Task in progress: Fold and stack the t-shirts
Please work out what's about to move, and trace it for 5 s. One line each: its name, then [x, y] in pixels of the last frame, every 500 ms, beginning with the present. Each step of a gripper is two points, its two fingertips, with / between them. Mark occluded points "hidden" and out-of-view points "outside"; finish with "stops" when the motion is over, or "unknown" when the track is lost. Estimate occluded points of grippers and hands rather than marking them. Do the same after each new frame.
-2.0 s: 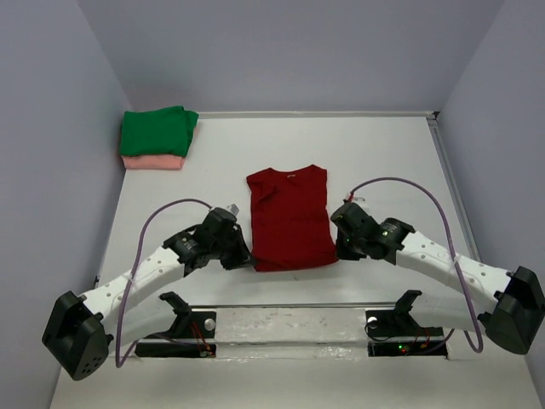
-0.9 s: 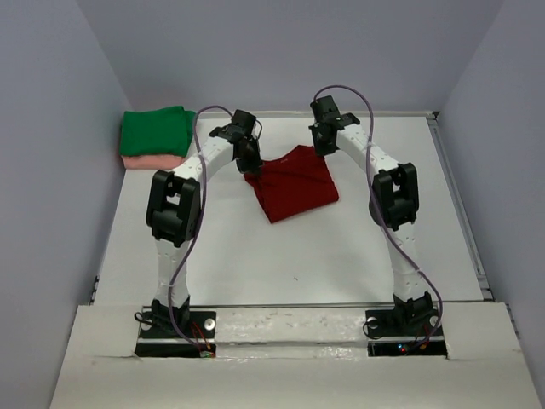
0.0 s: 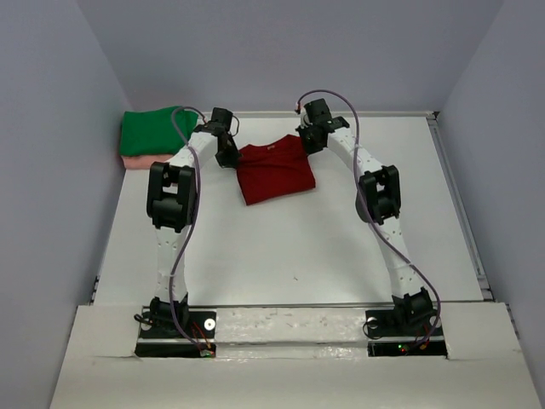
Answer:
red t-shirt: [275, 170] [276, 171] [307, 219] [294, 246] [292, 232] [290, 221] [287, 214] stops
robot's left gripper: [236, 166]/[236, 166] [241, 167]/[241, 167] [267, 221]/[267, 221] [251, 233]/[251, 233] [253, 207]/[253, 207] [247, 202]/[247, 202] [240, 204]/[246, 203] [231, 193]/[253, 188] [259, 189]/[259, 189] [268, 186]/[268, 186] [262, 184]/[262, 184]
robot's right gripper: [308, 152]/[308, 152] [311, 159]/[311, 159] [322, 195]/[322, 195] [336, 218]/[336, 218] [338, 192]/[338, 192] [322, 182]/[322, 182] [310, 174]/[313, 173] [308, 163]/[321, 157] [312, 162]/[312, 162] [305, 178]/[305, 178] [299, 186]/[299, 186]

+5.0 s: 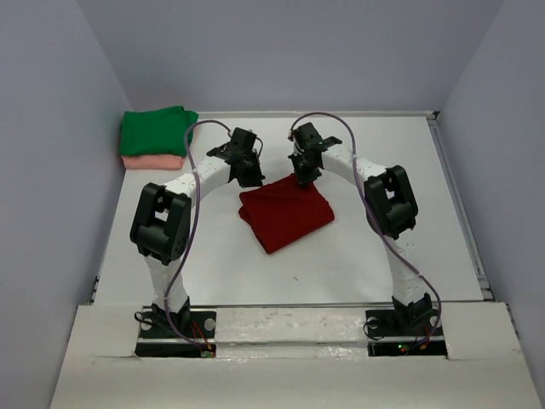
robot's left gripper: [262, 184]/[262, 184] [258, 196]/[258, 196] [250, 206]/[250, 206] [247, 189]/[247, 189] [268, 200]/[268, 200] [288, 209]/[288, 209] [290, 216]/[290, 216] [290, 237]/[290, 237] [284, 231]/[284, 231] [280, 213]/[280, 213] [276, 208]/[276, 208]
robot's right gripper: [299, 186]/[299, 186] [297, 181]/[297, 181] [299, 180]/[299, 180] [311, 155]/[311, 155] [321, 194]/[321, 194] [316, 213]/[316, 213] [316, 212]/[316, 212] [314, 171]/[314, 171] [300, 197]/[300, 197] [295, 213]/[295, 213] [293, 216]/[293, 216]

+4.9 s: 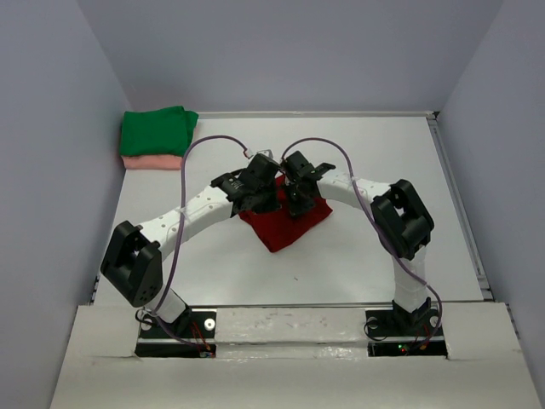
red t-shirt: [285, 209] [285, 209] [285, 209] [285, 209] [285, 209] [287, 206] [281, 196] [287, 192] [292, 189] [289, 195] [289, 196]
robot's left gripper: [276, 208]/[276, 208] [271, 210]/[274, 210] [248, 233]/[260, 229] [251, 244]/[265, 233] [252, 240]/[265, 229] [263, 224]/[266, 222] [251, 200]/[252, 199] [251, 194]/[252, 193] [265, 205]/[266, 205] [258, 212]/[266, 208] [250, 213]/[267, 207]
robot's right gripper: [292, 216]/[292, 216] [298, 196]/[299, 196] [322, 167]/[332, 164] [330, 167]/[340, 165] [333, 167]/[343, 165] [334, 167]/[344, 164] [332, 168]/[342, 165] [327, 171]/[337, 168] [323, 186]/[323, 186] [303, 181]/[303, 181] [304, 183]/[304, 183]

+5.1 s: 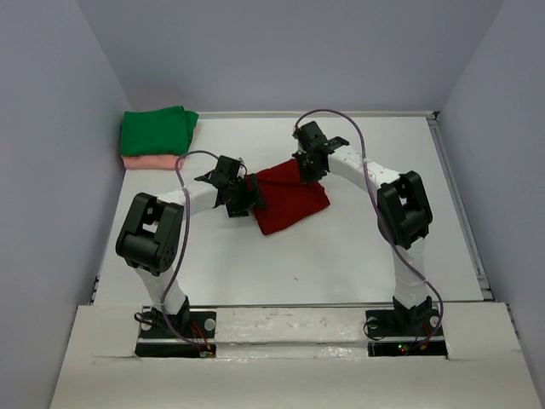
red t-shirt: [289, 196] [289, 196] [289, 200] [287, 207] [285, 209] [285, 209] [288, 209] [294, 209] [299, 210] [281, 191] [261, 169]
robot's left gripper: [248, 214]/[266, 207] [240, 210]/[259, 203] [235, 202]/[255, 195] [235, 207]/[254, 200] [236, 210]/[255, 203] [242, 211]/[258, 204] [255, 208]/[267, 201] [265, 212]/[272, 208] [271, 208]/[271, 208] [257, 169]/[257, 169] [243, 155]/[243, 155]
robot's right gripper: [306, 182]/[306, 182] [311, 195]/[311, 195] [315, 204]/[315, 204] [308, 221]/[308, 221] [312, 218]/[312, 218] [316, 178]/[316, 178] [324, 172]/[324, 172] [325, 174]/[325, 174] [328, 177]/[328, 177] [328, 183]/[328, 183] [327, 187]/[327, 187]

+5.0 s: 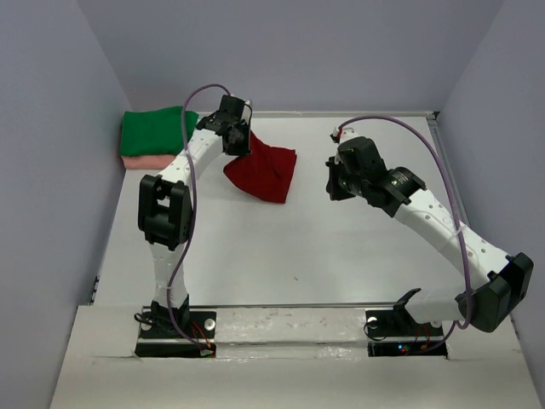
red t-shirt: [262, 170] [242, 156] [222, 140] [202, 124] [190, 114] [183, 112] [170, 108] [163, 115] [162, 119] [155, 120] [156, 121]
robot's left gripper: [245, 154]/[245, 154] [223, 141]/[223, 141] [203, 123]/[203, 123] [186, 106]/[186, 106] [175, 99]/[175, 99] [167, 97]/[167, 97] [146, 96]/[146, 96] [133, 105]/[133, 105] [130, 115]/[130, 115] [119, 118]/[119, 118] [121, 128]/[121, 128]
robot's right gripper: [327, 187]/[327, 187] [327, 193]/[327, 193] [323, 198]/[323, 198] [316, 203]/[316, 203] [314, 205]/[314, 205] [313, 207]/[313, 207] [313, 210]/[313, 210] [314, 214]/[314, 214] stops

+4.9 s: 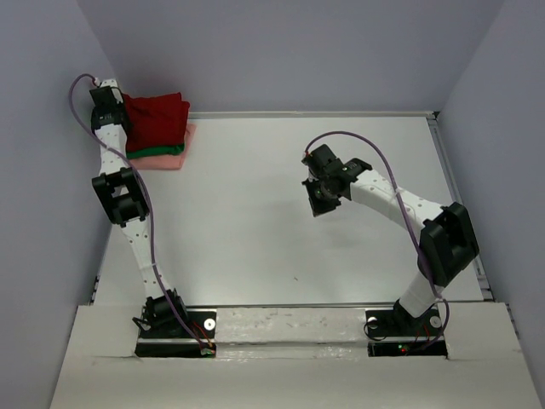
robot's left gripper: [121, 126]/[121, 126] [113, 132]/[131, 129] [115, 90]/[143, 86] [151, 70]/[178, 67] [179, 104]/[179, 104] [170, 124]/[170, 124] [179, 144]/[179, 144] [182, 116]/[182, 116] [243, 112]/[243, 112] [250, 157]/[276, 157] [216, 176]/[244, 173]
robot's right gripper: [314, 215]/[314, 215] [314, 216]/[314, 216] [311, 218]/[311, 218] [312, 214]/[312, 214] [323, 217]/[323, 217] [326, 217]/[326, 217] [327, 217]/[327, 217] [325, 223]/[325, 223] [324, 231]/[324, 231] [321, 221]/[327, 219] [323, 212]/[330, 210]

